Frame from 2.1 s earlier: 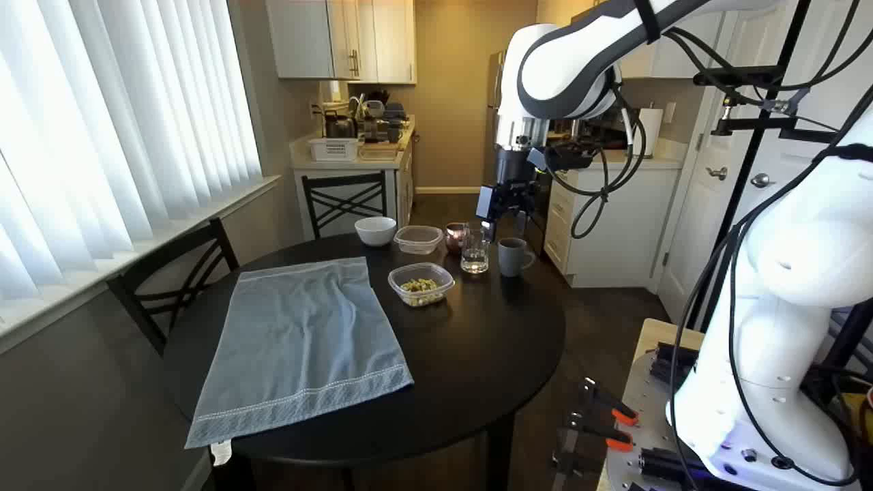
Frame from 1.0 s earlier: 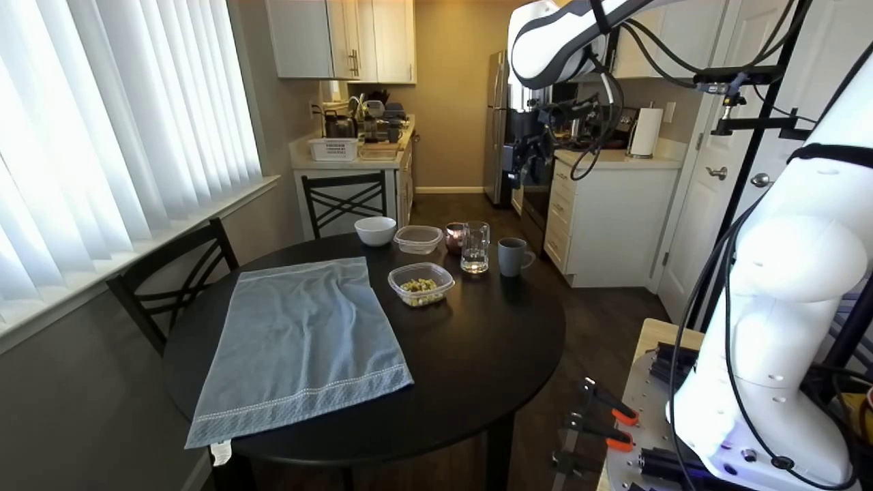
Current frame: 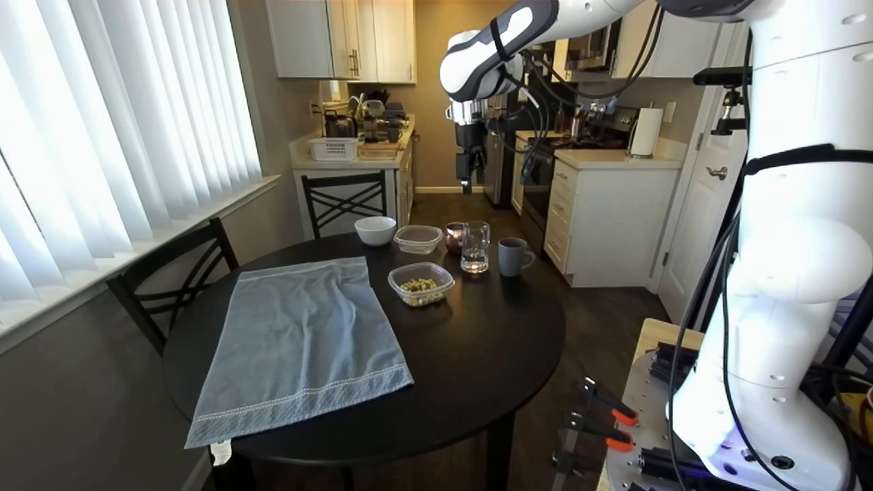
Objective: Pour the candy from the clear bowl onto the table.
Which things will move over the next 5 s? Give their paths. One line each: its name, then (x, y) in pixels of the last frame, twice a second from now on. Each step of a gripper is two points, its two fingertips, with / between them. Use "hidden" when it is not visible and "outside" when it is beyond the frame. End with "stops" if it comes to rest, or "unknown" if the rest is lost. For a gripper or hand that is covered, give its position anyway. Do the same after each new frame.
gripper: (481, 184)/(468, 194) (470, 179)/(459, 192) (446, 197)/(430, 211) (433, 221)/(412, 229) (429, 253)/(408, 255) (436, 258)/(415, 260) (450, 265)/(427, 268) (462, 271)/(438, 274) (459, 268)/(436, 274) (452, 277)/(439, 281) (444, 272)/(441, 273)

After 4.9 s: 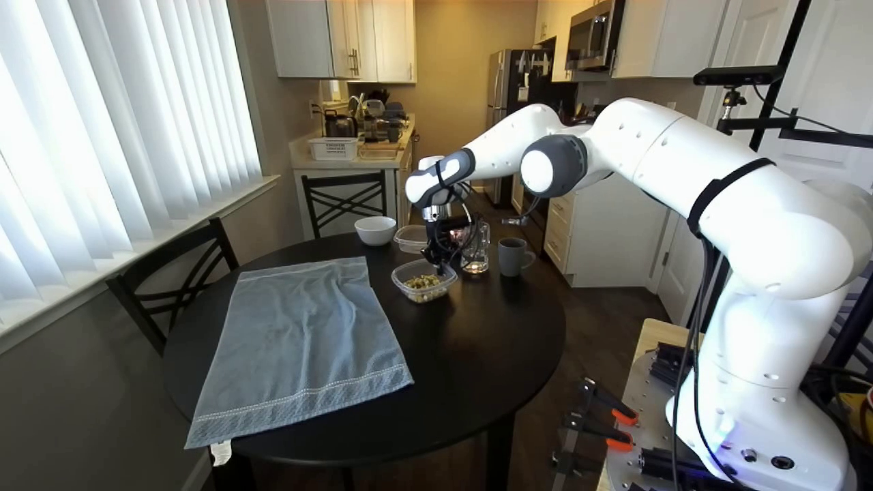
clear plastic bowl: (424, 281) (426, 271) (412, 240) (416, 237) (406, 230) (385, 218) (379, 219) (369, 220) (378, 219) (388, 214) (390, 209)
gold-wrapped candies: (423, 285) (426, 275) (412, 247) (417, 245) (407, 239) (385, 226) (379, 227) (369, 230) (379, 228) (391, 219) (391, 215)
gripper: (445, 273)/(441, 275) (445, 258)/(444, 258) (427, 223)/(426, 224) (435, 220)/(434, 221) (413, 211)/(412, 212) (390, 198)/(389, 200) (389, 198)/(388, 199) (371, 201)/(370, 202) (379, 194)/(379, 196) (388, 186)/(388, 188) (391, 184)/(390, 185)

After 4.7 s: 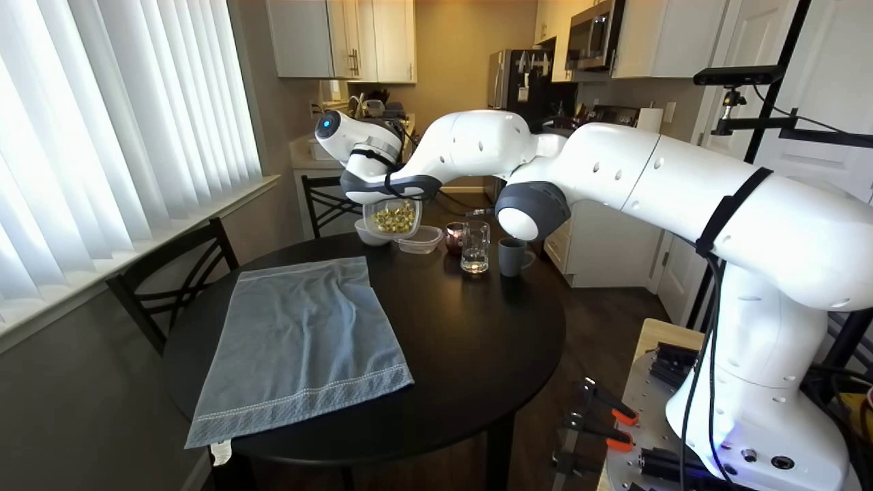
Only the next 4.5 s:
clear plastic bowl: (391, 213) (389, 206) (396, 204) (406, 205) (413, 211) (423, 206) (446, 199) (462, 193) (467, 190) (469, 188)
gold-wrapped candies: (394, 218) (389, 212) (396, 211) (406, 215) (415, 226) (424, 228) (436, 250) (442, 274) (443, 283) (443, 288)
gripper: (391, 185)/(391, 187) (393, 179)/(392, 181) (404, 172)/(403, 174) (412, 179)/(412, 181) (416, 183)/(416, 185) (417, 179)/(417, 181) (444, 173)/(445, 174) (458, 161)/(459, 163) (463, 156)/(463, 157) (465, 160)/(466, 162)

